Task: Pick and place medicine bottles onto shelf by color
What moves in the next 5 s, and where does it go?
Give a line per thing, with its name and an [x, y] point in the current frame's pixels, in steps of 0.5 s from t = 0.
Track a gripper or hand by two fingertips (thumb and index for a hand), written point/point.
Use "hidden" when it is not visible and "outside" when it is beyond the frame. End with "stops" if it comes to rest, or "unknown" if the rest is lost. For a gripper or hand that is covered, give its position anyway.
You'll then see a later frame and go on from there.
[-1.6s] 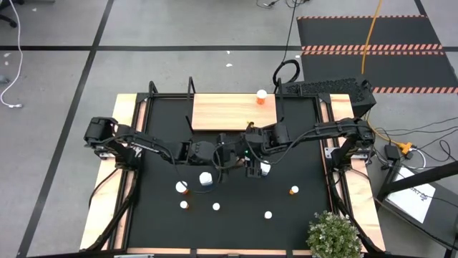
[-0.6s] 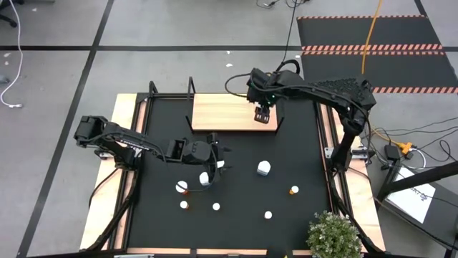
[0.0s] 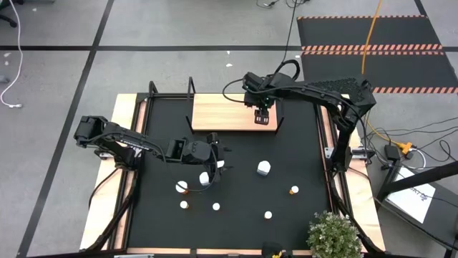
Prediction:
left gripper: [232, 150]/[233, 167] [232, 151]/[233, 168] [232, 151]/[233, 168] [232, 152]/[233, 169] [232, 152]/[233, 169] [232, 152]/[233, 169] [232, 152]/[233, 169] [225, 158]/[223, 176] [210, 170]/[208, 190] [214, 180]/[210, 198] [217, 190]/[211, 207]
right gripper: [258, 104]/[258, 113] [259, 105]/[259, 114] [260, 106]/[260, 115] [260, 107]/[260, 116] [260, 104]/[260, 119] [260, 110]/[260, 127] [261, 145]/[263, 163] [259, 156]/[265, 173] [258, 153]/[261, 171] [260, 155]/[263, 172] [261, 156]/[265, 174]

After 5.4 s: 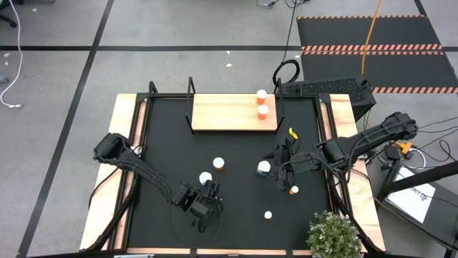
left gripper: [220, 199]/[213, 214] [220, 201]/[213, 212] [219, 203]/[214, 211] [219, 203]/[216, 209] [225, 200]/[222, 205] [231, 196]/[228, 201] [245, 145]/[243, 151] [247, 121]/[245, 127] [250, 97]/[247, 103] [252, 79]/[249, 85] [250, 85]/[247, 91]
right gripper: [262, 157]/[267, 175] [261, 157]/[267, 175] [261, 157]/[267, 175] [260, 158]/[267, 175] [260, 157]/[267, 174] [260, 157]/[267, 174] [273, 148]/[273, 164] stops

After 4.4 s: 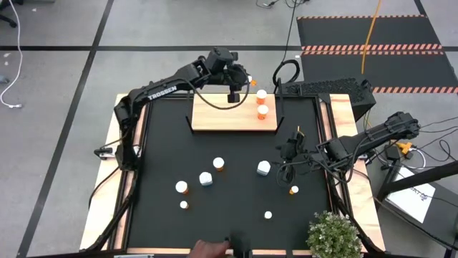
small amber medicine bottle with white cap: [251, 81] [249, 87] [247, 94] [245, 95] [244, 94] [246, 96] [247, 97] [248, 97] hidden hidden [248, 97]
left gripper: [252, 77]/[249, 84] [250, 84]/[247, 90] [249, 90]/[245, 96] [248, 92]/[244, 97] [246, 90]/[243, 96] [249, 93]/[245, 98] [251, 92]/[245, 101] [253, 93]/[247, 106] [255, 100]/[249, 116] [257, 119]/[252, 137] [258, 142]/[254, 159]
right gripper: [276, 148]/[272, 163] [275, 147]/[271, 162] [275, 146]/[271, 162] [275, 145]/[270, 161] [275, 145]/[270, 161] [275, 145]/[270, 161] [275, 145]/[270, 161] [275, 147]/[271, 163] [276, 152]/[274, 167] [284, 164]/[282, 181] [292, 176]/[289, 193]
human hand: [227, 255]/[229, 243] [226, 249]/[229, 238] [225, 244]/[230, 233] [225, 240]/[229, 229] [225, 237]/[228, 225] [227, 237]/[231, 226] [227, 238]/[231, 226] [227, 239]/[231, 226] outside outside outside

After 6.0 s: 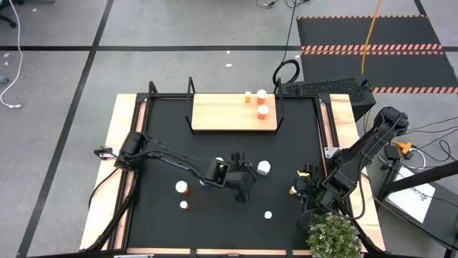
small amber medicine bottle with white cap: [294, 190] [293, 190] [293, 189] [292, 189] [292, 188] [291, 188] [291, 189] [281, 182] [270, 174] [263, 164] [260, 157]
left gripper: [257, 173]/[252, 189] [255, 172]/[250, 189] [253, 172]/[249, 188] [250, 171]/[247, 188] [252, 173]/[248, 188] [253, 174]/[248, 188] [254, 173]/[250, 188] [258, 171]/[253, 186] [262, 167]/[255, 182] [260, 156]/[255, 172] [258, 150]/[254, 164]
right gripper: [295, 181]/[291, 196] [294, 182]/[291, 195] [293, 183]/[291, 194] [292, 185]/[291, 193] [292, 185]/[290, 192] [292, 184]/[290, 191] [291, 185]/[290, 193] [282, 178]/[282, 185] [270, 169]/[273, 176] [264, 158]/[266, 166] [261, 151]/[264, 160]

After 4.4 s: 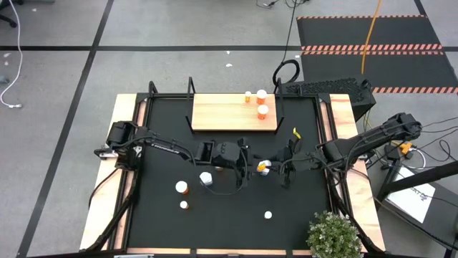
small amber medicine bottle with white cap: [263, 166] [260, 157] [258, 155] [259, 153] [260, 143] [263, 144] [267, 148] [266, 148] [266, 148] [262, 147] [258, 146]
left gripper: [261, 158]/[255, 174] [258, 149]/[254, 165] [257, 151]/[255, 162] [257, 150]/[256, 157] [259, 140]/[257, 147] [263, 140]/[263, 150] [267, 143]/[269, 156] [264, 141]/[264, 155] [262, 139]/[260, 153] [259, 135]/[256, 152] [257, 134]/[254, 151]
right gripper: [264, 161]/[267, 168] [262, 152]/[264, 160] [260, 150]/[263, 159] [262, 149]/[264, 159] [270, 143]/[268, 159] [271, 142]/[268, 158] [271, 143]/[267, 157] [270, 144]/[267, 156] [268, 146]/[266, 155] [264, 146]/[263, 153] [260, 145]/[258, 152]

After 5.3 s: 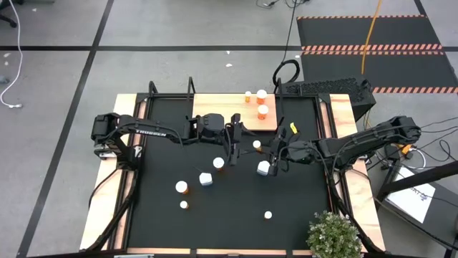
small amber medicine bottle with white cap: [258, 145] [257, 145] [257, 145] [257, 145] [257, 145] [257, 145] [257, 145] [257, 145] [256, 144] [254, 134] [250, 113]
left gripper: [257, 135]/[255, 151] [259, 136]/[257, 153] [259, 138]/[257, 152] [258, 141]/[257, 150] [258, 142]/[257, 150] [258, 142]/[257, 150] [258, 142]/[257, 150] [258, 142]/[257, 150] [258, 140]/[256, 148] [255, 129]/[254, 137] [252, 108]/[252, 116]
right gripper: [259, 145]/[258, 151] [258, 145]/[258, 151] [258, 145]/[258, 151] [258, 145]/[258, 151] [258, 145]/[258, 151] [258, 145]/[258, 151] [258, 145]/[258, 151] [258, 144]/[258, 151] [260, 141]/[257, 150] [265, 132]/[260, 146] [276, 131]/[270, 146]

